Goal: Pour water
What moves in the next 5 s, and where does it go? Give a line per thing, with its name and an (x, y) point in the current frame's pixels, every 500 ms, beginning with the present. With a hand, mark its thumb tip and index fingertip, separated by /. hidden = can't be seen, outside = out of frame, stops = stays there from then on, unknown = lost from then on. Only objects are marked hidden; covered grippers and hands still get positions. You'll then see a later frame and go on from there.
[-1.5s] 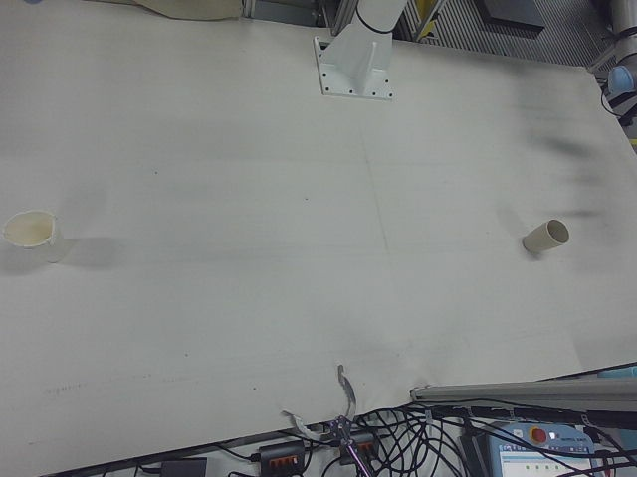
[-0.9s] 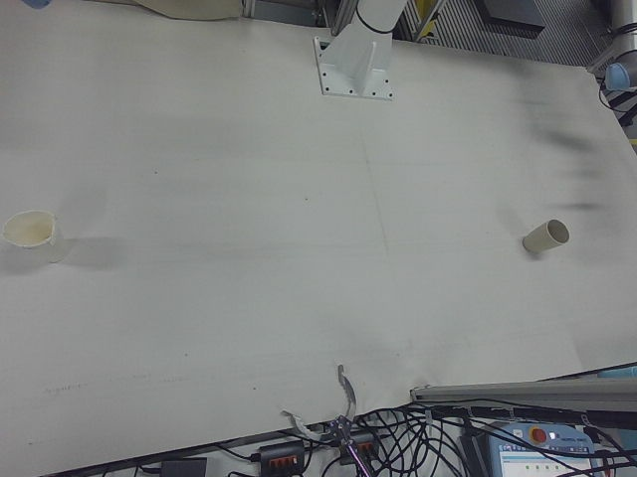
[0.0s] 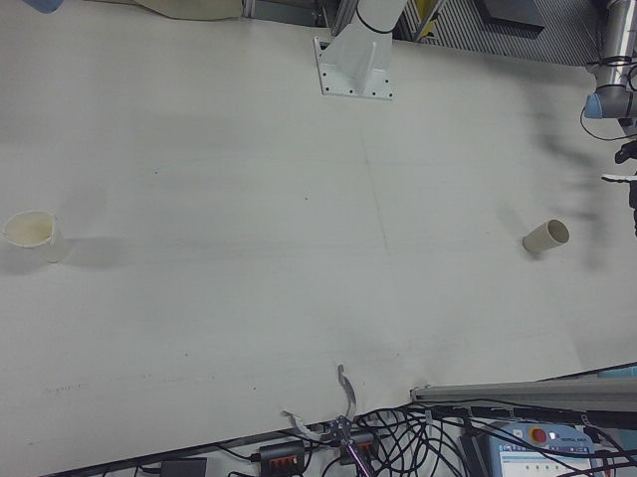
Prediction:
beige paper cup: (546, 236) (546, 236) (546, 236) (546, 236) (546, 236) (546, 235) (542, 233) (538, 231) (541, 230) (546, 225) (550, 217)
right robot hand: (601, 178)/(635, 235) (585, 186)/(622, 245) (568, 194)/(607, 256) (556, 199)/(591, 260) (544, 204)/(575, 263) (532, 209)/(559, 266) (525, 211)/(549, 256) (519, 213)/(539, 246) (520, 212)/(543, 243) (524, 206)/(550, 239) (527, 197)/(555, 232)

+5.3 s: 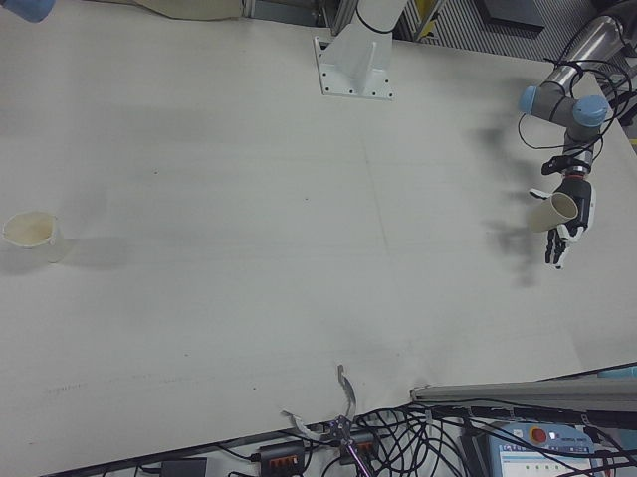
white paper cup: (36, 236) (36, 236) (36, 236) (36, 236) (36, 236) (36, 236) (36, 236) (36, 236) (50, 237) (70, 237) (93, 228)
beige paper cup: (552, 213) (557, 202) (558, 198) (559, 194) (560, 193) (560, 193) (561, 193) (561, 193) (563, 193) (565, 193) (558, 193)
left robot hand: outside outside outside outside outside (15, 202)/(0, 278) (23, 204)/(2, 278) (38, 208)/(4, 278) (59, 212)/(34, 277) (84, 216)/(76, 276) (111, 207)/(114, 269)
right robot hand: (530, 192)/(558, 228) (536, 195)/(562, 218) (538, 191)/(560, 214) (539, 189)/(558, 210) (539, 189)/(558, 209) (539, 189)/(558, 209) (540, 189)/(559, 209) (540, 189)/(560, 209) (542, 189)/(562, 208) (544, 189)/(564, 208) (537, 188)/(556, 208)

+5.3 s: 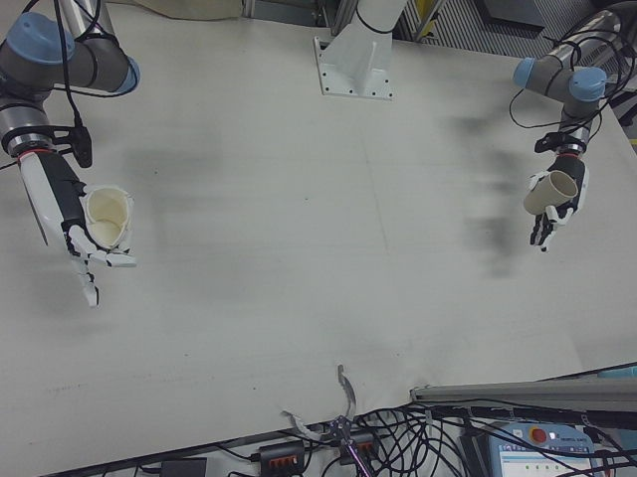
white paper cup: (108, 219) (211, 175) (307, 137) (344, 140) (382, 144) (389, 141) (323, 122) (285, 111) hidden hidden hidden
beige paper cup: (550, 193) (495, 187) (445, 181) (438, 175) (430, 169) (429, 165) (443, 164) (468, 170) (508, 186) (548, 202) (565, 211)
left robot hand: (128, 197)/(135, 262) (211, 146)/(258, 224) (290, 102)/(368, 190) (331, 108)/(394, 183) (373, 115)/(420, 176) (381, 113)/(424, 172) (310, 92)/(376, 176) (269, 80)/(347, 179) outside outside outside
right robot hand: (530, 188)/(547, 208) (474, 181)/(489, 202) (424, 174)/(436, 197) (418, 168)/(430, 192) (412, 161)/(423, 187) (411, 157)/(423, 183) (423, 156)/(435, 179) (446, 163)/(460, 184) (486, 181)/(502, 200) (526, 199)/(544, 216) (544, 209)/(563, 225)

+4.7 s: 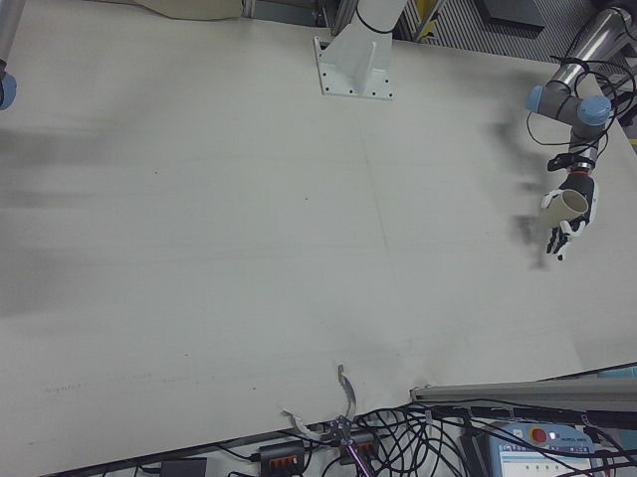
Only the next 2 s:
beige paper cup: (564, 209) (565, 213) (562, 216) (560, 220) (558, 222)
right robot hand: (542, 207)/(561, 223) (545, 210)/(564, 227) (542, 207)/(565, 238) (539, 204)/(565, 250) (538, 203)/(565, 255)

